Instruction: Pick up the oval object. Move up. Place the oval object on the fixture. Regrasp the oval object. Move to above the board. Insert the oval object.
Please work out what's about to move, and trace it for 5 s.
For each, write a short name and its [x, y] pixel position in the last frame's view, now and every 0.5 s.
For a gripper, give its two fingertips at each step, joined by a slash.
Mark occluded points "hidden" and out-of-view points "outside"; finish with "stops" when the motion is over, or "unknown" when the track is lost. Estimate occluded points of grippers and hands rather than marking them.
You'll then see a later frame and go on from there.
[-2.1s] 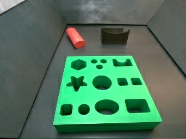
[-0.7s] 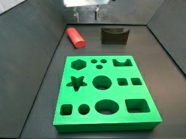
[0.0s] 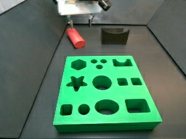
red oval peg: [76, 38] [76, 38] [78, 38] [79, 37] [79, 36] [78, 33] [78, 25] [77, 18] [76, 7] [78, 4] [83, 5]
gripper: [89, 28]/[74, 29] [85, 32]/[70, 34] [84, 36]/[69, 37] [80, 36]/[73, 37] [80, 35]/[73, 36] [79, 32]/[72, 33] [79, 25]/[72, 25] [79, 17]/[71, 18] [78, 7]/[70, 8] [81, 2]/[72, 2] [90, 5]/[82, 6]

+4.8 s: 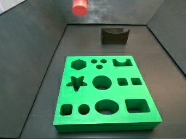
red oval peg: [80, 4] [88, 6] [96, 6] [106, 3] [114, 0] [117, 7] [117, 22] [116, 28] [115, 30] stops
gripper: [86, 4]/[78, 4] [95, 6]/[86, 7] [102, 8]/[93, 8] [110, 3]/[102, 3] [118, 2]/[110, 2] [120, 12]/[111, 12] [118, 28]/[110, 28] [118, 34]/[111, 34] [123, 33]/[107, 33] [126, 21]/[109, 20] [124, 15]/[106, 14]

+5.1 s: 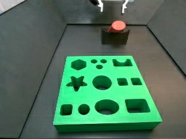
gripper: [122, 15]/[104, 14] [114, 15]/[96, 14] [103, 21]/[85, 19] [99, 32]/[83, 26] [96, 34]/[85, 24] [94, 34]/[89, 22] [92, 35]/[92, 20] [95, 34]/[96, 19] [101, 34]/[101, 19] [106, 34]/[106, 20] [110, 34]/[109, 20]

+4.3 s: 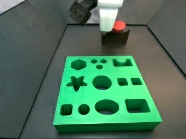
red oval peg: [115, 30] [115, 30] [115, 30] [115, 30] [115, 30] [115, 30] [116, 24] [117, 15] [117, 5] hidden hidden
gripper: [104, 34]/[104, 19] [109, 34]/[108, 20] [112, 35]/[111, 20] [115, 35]/[114, 20] [117, 35]/[116, 20] [118, 35]/[117, 20] [118, 27]/[117, 19] [119, 13]/[118, 7] outside outside outside

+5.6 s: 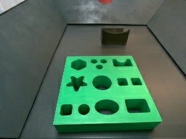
red oval peg: [105, 0] [95, 2] [90, 4] [92, 4] [92, 7] [92, 16] [88, 21] [83, 23] [80, 22] [78, 22] [75, 24]
gripper: outside outside outside outside outside outside outside outside outside outside [77, 4]/outside

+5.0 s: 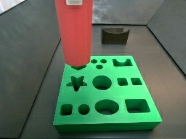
red oval peg: [75, 24] [74, 27] [80, 29] [83, 33] [80, 38] [81, 44] [81, 48] [81, 52] [79, 49] [77, 45] [75, 41]
gripper: [77, 4]/outside [75, 8]/[76, 2] [80, 8]/[83, 2] [82, 15]/[85, 8] [79, 23]/[82, 14] [81, 30]/[83, 21] [82, 38]/[82, 27] [82, 43]/[82, 32] [78, 34]/[78, 23] [72, 24]/[72, 12] [75, 31]/[76, 19]

